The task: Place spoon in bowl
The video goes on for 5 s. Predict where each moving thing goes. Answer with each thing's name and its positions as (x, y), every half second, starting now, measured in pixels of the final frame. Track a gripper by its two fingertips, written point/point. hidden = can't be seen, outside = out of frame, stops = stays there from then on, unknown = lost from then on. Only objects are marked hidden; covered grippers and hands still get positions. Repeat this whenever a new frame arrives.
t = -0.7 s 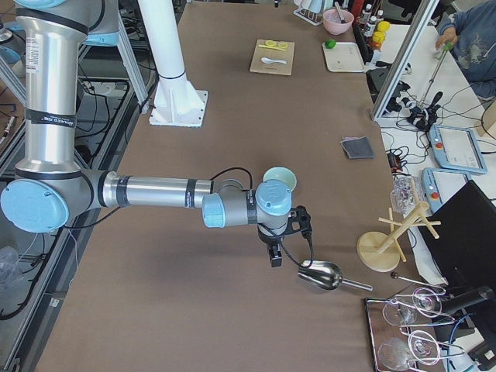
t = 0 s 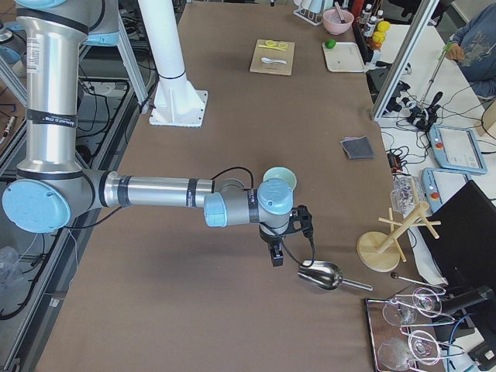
right gripper: (278, 266)/(277, 261) (283, 264)/(282, 259) (289, 262)/(287, 257) (296, 256)/(294, 251) (308, 242)/(306, 237) (317, 226)/(315, 222) (304, 203)/(303, 198) (300, 199)/(298, 194) (298, 195)/(296, 191) (296, 189)/(295, 185) (287, 168)/(287, 165)
left gripper: (272, 6)/(273, 5) (273, 6)/(274, 5) (274, 7)/(275, 5) (276, 8)/(277, 6) (280, 11)/(281, 9) (284, 16)/(285, 14) (286, 39)/(286, 36) (285, 49)/(285, 46) (283, 52)/(283, 49) (282, 55)/(282, 51) (280, 60)/(280, 57)

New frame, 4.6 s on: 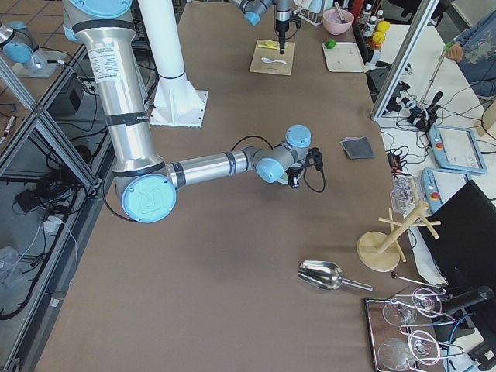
light green bowl: (279, 170) hidden hidden hidden hidden (263, 98) stops
white spoon: (273, 60) hidden hidden hidden hidden (271, 96) stops
right gripper: (295, 188)/(295, 184) (286, 164)/(285, 161) (276, 140)/(275, 137) (267, 118)/(266, 115) (278, 142)/(278, 138) (290, 179)/(289, 174) (296, 206)/(295, 201) (301, 229)/(300, 224) (302, 239)/(301, 234) (301, 243)/(300, 238) (300, 247)/(299, 242)
left gripper: (281, 55)/(281, 52) (280, 61)/(280, 58) (279, 67)/(279, 64) (277, 73)/(277, 71) (271, 82)/(271, 79) (272, 71)/(272, 68) (274, 47)/(274, 45) (274, 26)/(274, 23) (274, 18)/(274, 16) stops

